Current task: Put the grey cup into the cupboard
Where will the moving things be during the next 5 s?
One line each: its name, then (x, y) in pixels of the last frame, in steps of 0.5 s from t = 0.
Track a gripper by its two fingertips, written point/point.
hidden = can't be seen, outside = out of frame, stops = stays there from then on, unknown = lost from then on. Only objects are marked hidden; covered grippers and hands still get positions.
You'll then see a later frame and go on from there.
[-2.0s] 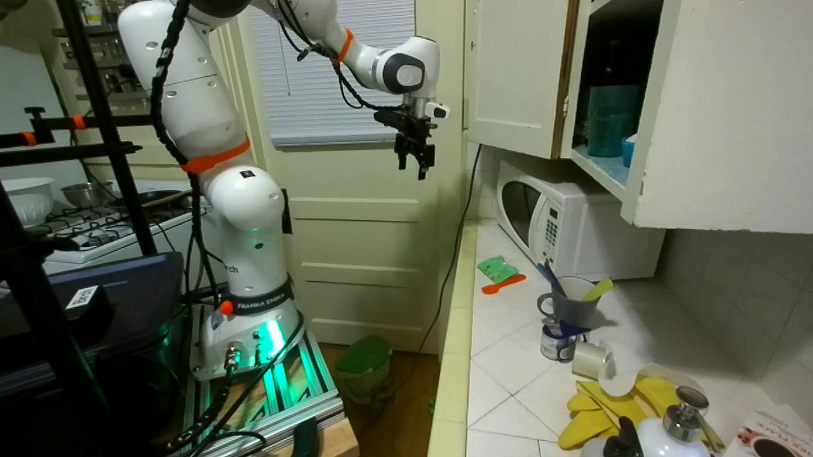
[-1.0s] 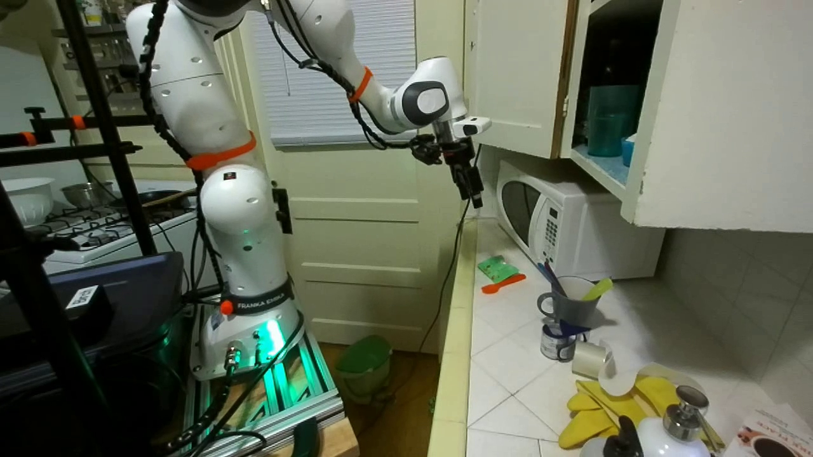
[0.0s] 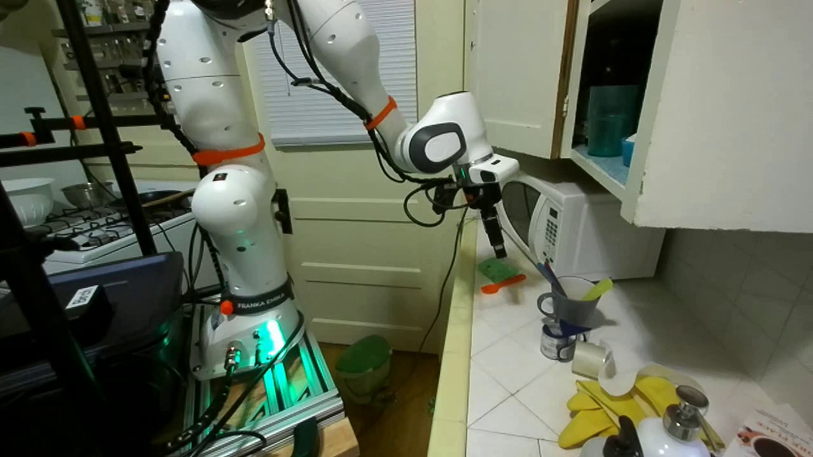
gripper: (502, 255)/(497, 239) (510, 295)/(505, 275) (530, 291)/(522, 269) (541, 296)/(531, 274) (538, 291)/(526, 269) (547, 304)/(534, 280) (558, 306)/(544, 281) (549, 306)/(535, 282) (547, 316)/(533, 292) stops

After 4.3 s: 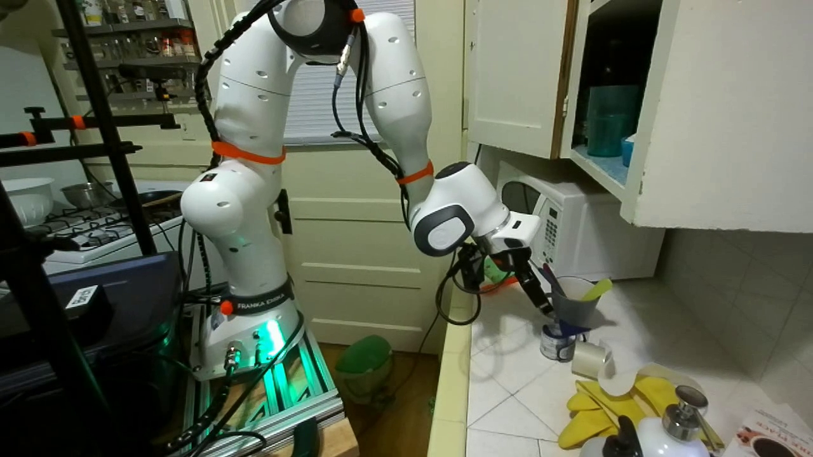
grey cup with utensils: (572, 306) (572, 306) (572, 306) (572, 306) (575, 308) (580, 297) (566, 278) (537, 260) (518, 251) (518, 251) (514, 242)
gripper: (549, 310)/(535, 286) (545, 312)/(534, 288) (547, 311)/(536, 287) (551, 309)/(544, 296) (553, 303)/(550, 299) (556, 296)/(553, 292) (546, 277)/(543, 273) (502, 249)/(499, 245) (499, 246)/(496, 243) (498, 247)/(495, 243) (496, 239)/(492, 236)

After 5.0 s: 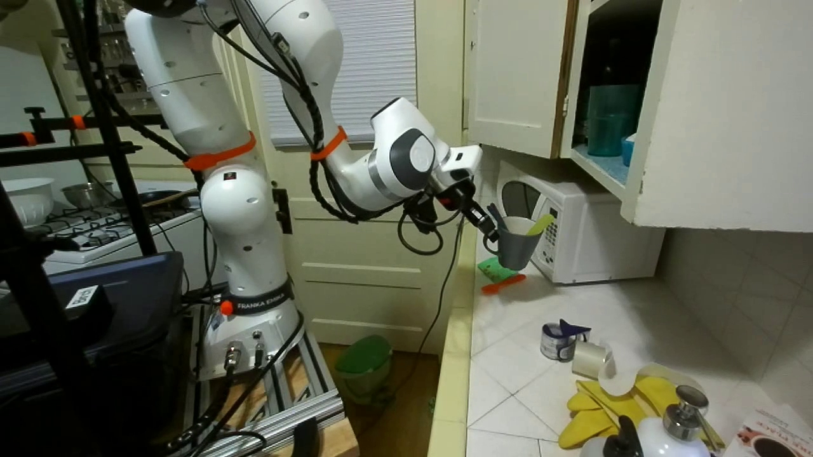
grey cup with utensils: (514, 242) (519, 217) (524, 194) (528, 180) (529, 175) (535, 159) (544, 137) (547, 124) (549, 122) (557, 123) (571, 125)
gripper: (496, 239)/(492, 236) (493, 225)/(488, 223) (503, 188)/(499, 187) (507, 176)/(503, 175) (508, 172)/(504, 170) (515, 158)/(511, 156) (520, 141)/(515, 140) (528, 113)/(523, 113) (526, 115)/(521, 115) (536, 120)/(531, 120) (552, 114)/(546, 115)

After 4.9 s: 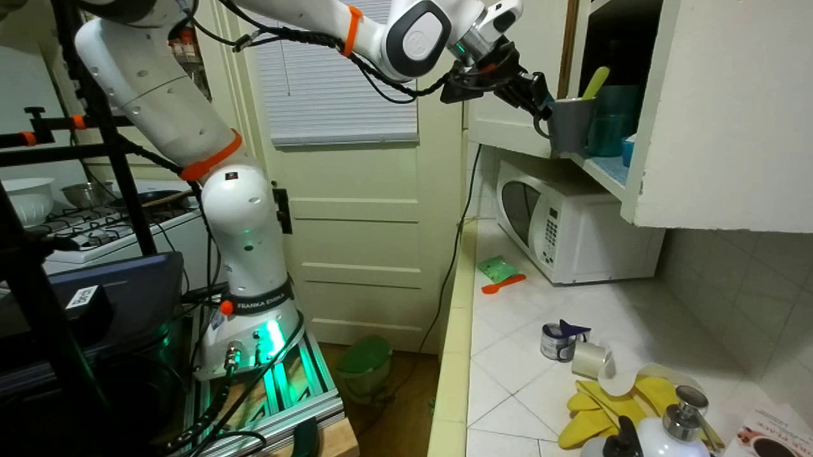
grey cup with utensils: (569, 124) (577, 126) (584, 128) (588, 131) (596, 131) (606, 130) (615, 129) (620, 130) stops
teal stacked plastic cups: (611, 121) (615, 119) (619, 117) (626, 117) (635, 117) (648, 116) hidden hidden hidden hidden hidden
gripper: (549, 116)/(543, 117) (558, 113)/(552, 114) (562, 119)/(556, 120) (566, 124)/(560, 125) (575, 124)/(570, 124) (586, 123)/(580, 123) (600, 122)/(594, 122) (604, 121)/(597, 122) (614, 107)/(591, 110) (604, 96)/(576, 100) (559, 100)/(532, 108)

